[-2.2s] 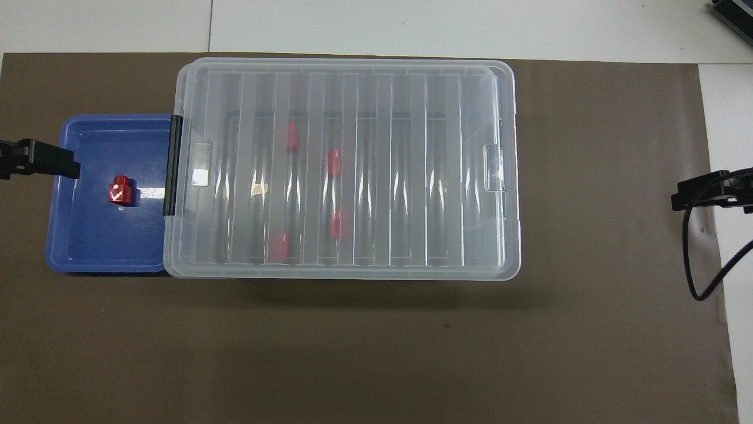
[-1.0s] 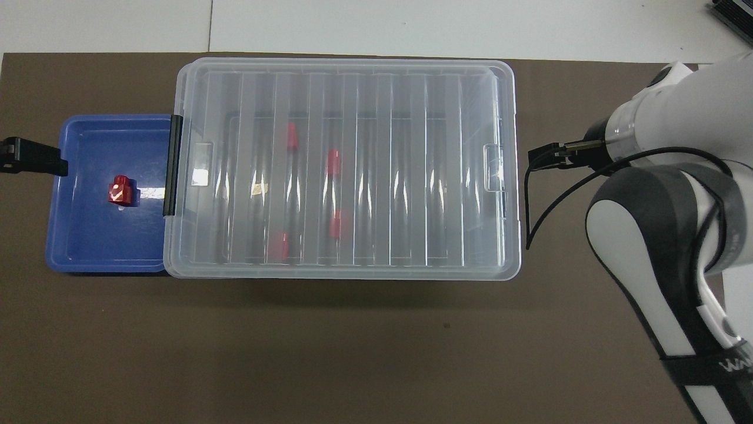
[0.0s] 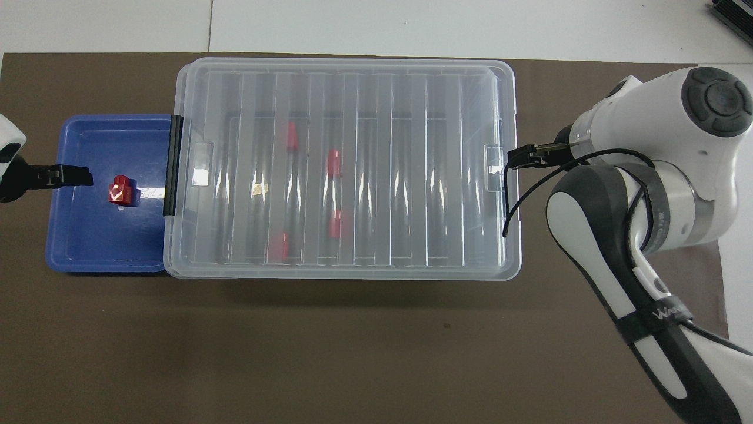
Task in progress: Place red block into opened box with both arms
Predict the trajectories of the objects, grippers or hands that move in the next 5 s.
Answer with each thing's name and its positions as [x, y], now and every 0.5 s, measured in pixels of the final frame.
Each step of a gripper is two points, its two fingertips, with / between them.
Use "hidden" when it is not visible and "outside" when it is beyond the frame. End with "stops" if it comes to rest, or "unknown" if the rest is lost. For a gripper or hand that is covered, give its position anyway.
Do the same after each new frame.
red block: [120, 191] [120, 191] [120, 191] [120, 191] [119, 190] [111, 185] [111, 171] [159, 160] [221, 160] [257, 165] [267, 169]
clear ribbed plastic lid: [345, 168] [345, 168] [346, 168] [380, 168] [429, 168] [448, 168] [456, 169] [464, 170] stops
robot's left gripper: [84, 178]/[31, 182] [108, 185]/[61, 190] [131, 185]/[89, 190] [133, 185]/[91, 189] [126, 187]/[105, 189] [118, 181]/[102, 182] [101, 161]/[83, 165] [180, 150]/[161, 157] [248, 152]/[231, 158] [265, 159]/[249, 164] [272, 163]/[258, 167]
robot's right gripper: [560, 164]/[513, 166] [556, 155]/[509, 156] [551, 158]/[506, 158] [591, 158]/[543, 156] [630, 163]/[582, 162] [648, 166]/[599, 165] [658, 165]/[608, 167] [670, 163]/[620, 167] [683, 158]/[630, 164] [726, 181]/[663, 180] [735, 215]/[669, 210]

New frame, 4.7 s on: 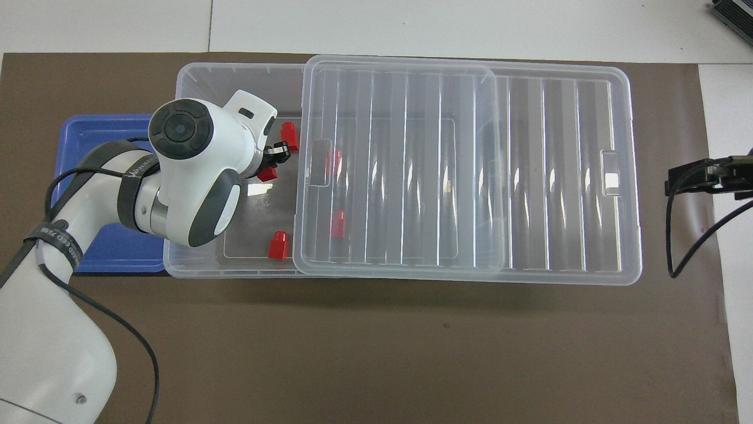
robot's left gripper: [271, 161]/[256, 165] [273, 165]/[259, 169] [273, 166]/[259, 171] [284, 164]/[246, 176] [281, 161]/[241, 175] [261, 158]/[214, 174] [213, 154]/[158, 174] [136, 152]/[77, 168] [87, 159]/[26, 170] [77, 169]/[17, 178] [70, 177]/[7, 186]
robot's right gripper: [731, 196]/[666, 192] [733, 215]/[667, 210] [732, 216]/[666, 211] [721, 217]/[656, 213] [721, 217]/[656, 213] [721, 217]/[656, 213] [721, 217]/[656, 213] [721, 217]/[656, 213] [719, 217]/[656, 214] [696, 210]/[684, 210] [689, 173]/[689, 173]

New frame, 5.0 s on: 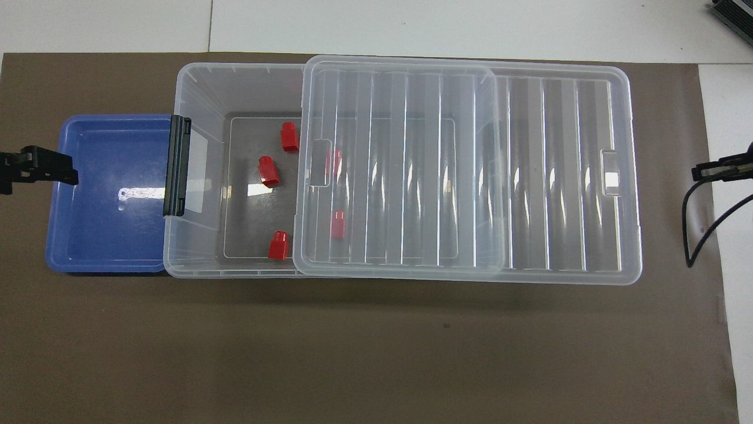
clear ribbed plastic lid: [467, 170] [467, 170] [467, 170] [434, 170] [403, 170] [373, 170] [349, 169] [341, 168] stops
robot's left gripper: [70, 176]/[7, 186] [70, 177]/[6, 186] [70, 179]/[5, 187] [70, 176]/[4, 184] [75, 176]/[9, 184] [86, 177]/[20, 183] stops
robot's right gripper: [694, 177]/[694, 178] [659, 153]/[659, 153] [630, 148]/[629, 148] [595, 145]/[595, 145] [561, 147]/[561, 147] [539, 150]/[539, 150] [508, 154]/[508, 154] [522, 153]/[522, 153] [588, 164]/[585, 164] [705, 215]/[658, 209] [735, 224]/[670, 214]

